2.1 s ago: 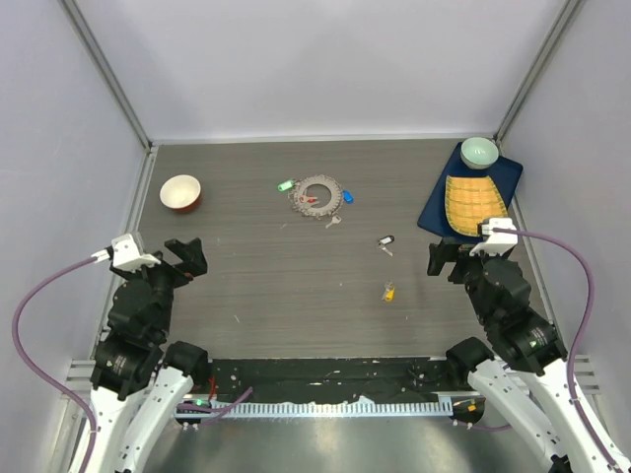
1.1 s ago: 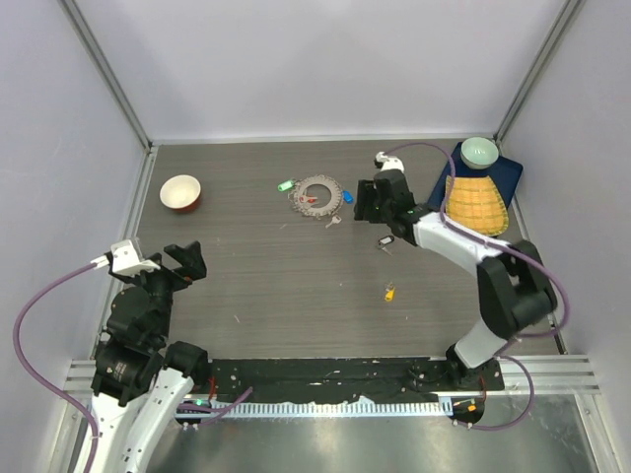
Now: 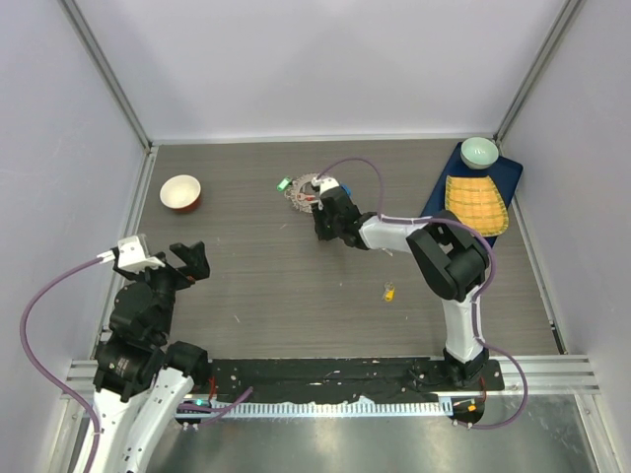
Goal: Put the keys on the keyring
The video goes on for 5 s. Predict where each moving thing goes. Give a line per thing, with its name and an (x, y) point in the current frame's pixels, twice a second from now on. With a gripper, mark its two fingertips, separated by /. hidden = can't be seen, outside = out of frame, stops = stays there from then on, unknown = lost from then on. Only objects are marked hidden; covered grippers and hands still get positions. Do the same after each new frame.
large metal keyring with colored tags: (314, 193) (314, 193) (316, 193) (312, 216) (307, 240) (300, 298) (300, 298) (300, 298) (300, 298) (299, 296) (298, 286)
robot's left gripper: (163, 252)/(200, 241) (164, 252)/(201, 241) (164, 252)/(201, 241) (165, 252)/(201, 241) (166, 252)/(203, 242) (191, 251)/(226, 245) (204, 257)/(237, 252) (200, 259)/(234, 253) (200, 258)/(233, 253) (200, 258)/(234, 253) (222, 256)/(252, 258)
robot's right gripper: (318, 230)/(324, 228) (303, 205)/(314, 202) (302, 210)/(308, 208) (304, 218)/(306, 218) (294, 267)/(295, 266) (315, 304)/(325, 294) (330, 317)/(339, 310) (316, 310)/(324, 304) (322, 313)/(327, 308) (323, 312)/(324, 311) (315, 280)/(316, 280)

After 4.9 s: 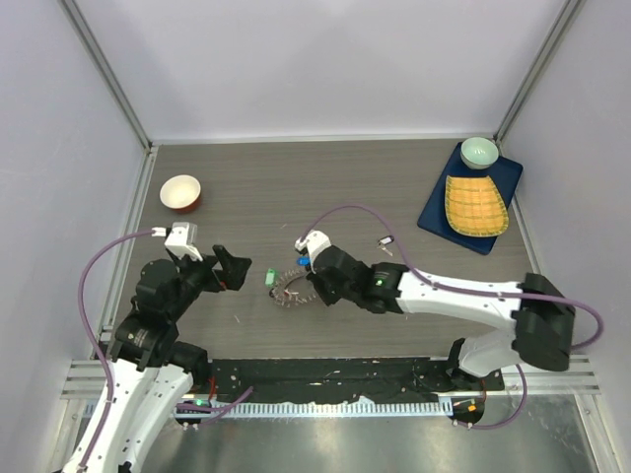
large metal keyring with colored tags: (298, 287) (299, 275) (314, 256) (307, 259) (308, 267) (298, 276) (303, 265) (308, 271) (305, 279) (300, 271) (292, 286)
robot's left gripper: (218, 257)/(249, 258) (245, 245)/(270, 260) (259, 230)/(280, 255) (274, 230)/(287, 255) (288, 235)/(295, 253) (295, 244)/(298, 255) (298, 251)/(300, 256) (300, 250)/(301, 254) (300, 250)/(301, 256) (299, 255)/(299, 255) (289, 270)/(289, 270)
robot's right gripper: (318, 286)/(318, 286) (308, 259)/(308, 258) (315, 227)/(316, 226) (305, 239)/(305, 238) (302, 249)/(302, 248) (303, 251)/(303, 250) (303, 251)/(303, 251) (303, 252)/(303, 252) (303, 254)/(303, 253) (303, 253)/(303, 251) (314, 247)/(320, 230)

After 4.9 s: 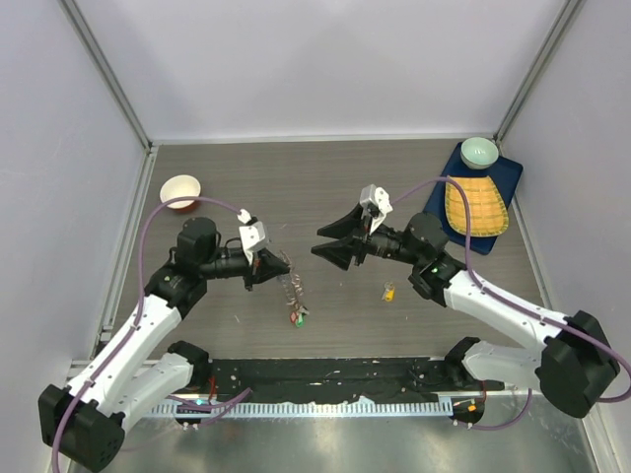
large metal keyring with colored tags: (291, 283) (301, 314) (296, 323) stops
key with black tag: hidden hidden hidden hidden (385, 243) (385, 243) (385, 243) (386, 244) (386, 244) (380, 244) (372, 243)
robot's left gripper: (289, 269)/(289, 269) (294, 297)/(294, 297) (305, 301)/(305, 301) (306, 306)/(306, 306) (304, 302)/(304, 302) stops
robot's right gripper: (313, 248)/(318, 230) (331, 257)/(354, 242) (358, 252)/(387, 245) (365, 250)/(388, 245) (374, 244)/(384, 242) (380, 238)/(387, 236) (378, 239)/(384, 238) (379, 243)/(384, 241) (379, 244)/(384, 242) (380, 242)/(381, 241) (374, 243)/(374, 243)

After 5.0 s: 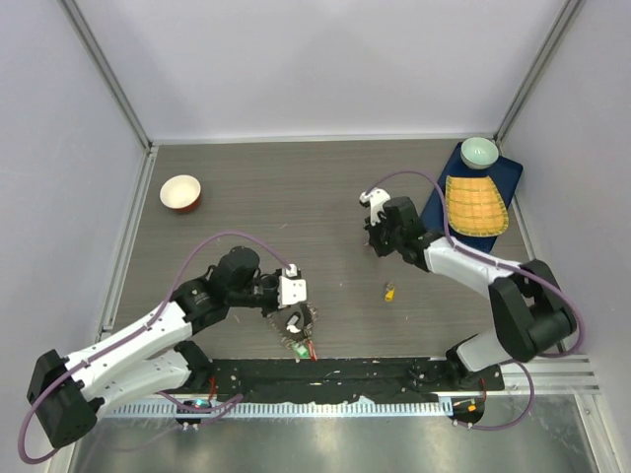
large metal keyring with colored tags: (293, 321) (301, 316) stops
key with black tag: (372, 243) (339, 266) (329, 293) (322, 301) (319, 302) (319, 301) (318, 302) (316, 304) (312, 308) (307, 310) (300, 311)
robot's right gripper: (371, 243)/(372, 243) (339, 264)/(340, 264) (328, 291)/(328, 291) (321, 301)/(321, 300) (320, 302)/(320, 302) (321, 300)/(321, 299) (320, 302)/(320, 301) (320, 303)/(320, 302) stops

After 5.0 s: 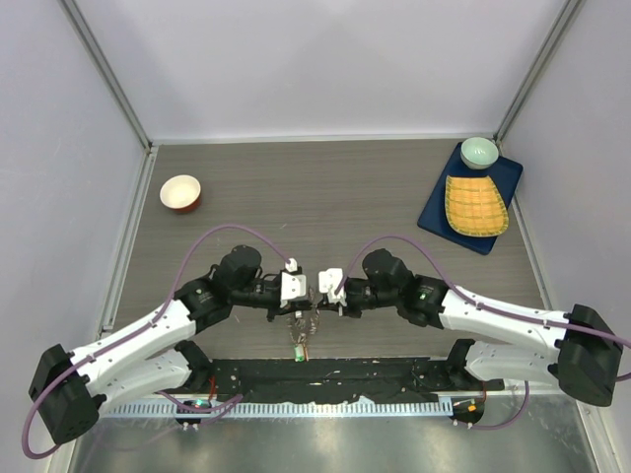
key with black tag: (300, 311) (299, 310) (299, 310) (302, 310) (304, 308) (309, 298) stops
robot's right gripper: (317, 307)/(317, 306) (317, 305)/(317, 304) (317, 304)/(317, 304) (316, 303)/(316, 293) (321, 303)/(322, 291) (322, 299)/(322, 291) (319, 304)/(319, 297) (317, 304)/(317, 300) (319, 303)/(319, 303) (316, 299)/(316, 299) (323, 292)/(323, 292)

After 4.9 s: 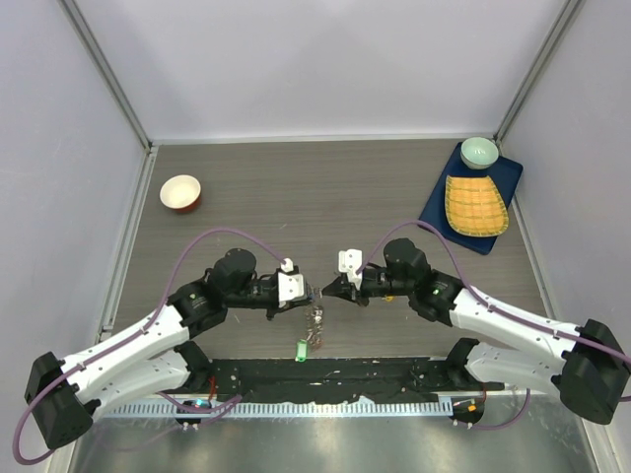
robot's right gripper: (323, 292)/(323, 291) (324, 299)/(324, 298) (324, 303)/(324, 302) (323, 303)/(323, 302) (323, 301)/(323, 300) (323, 301)/(323, 301) (323, 302)/(323, 301) (323, 302)/(323, 302) (324, 301)/(324, 301) (324, 302)/(324, 302) (323, 308)/(323, 308)

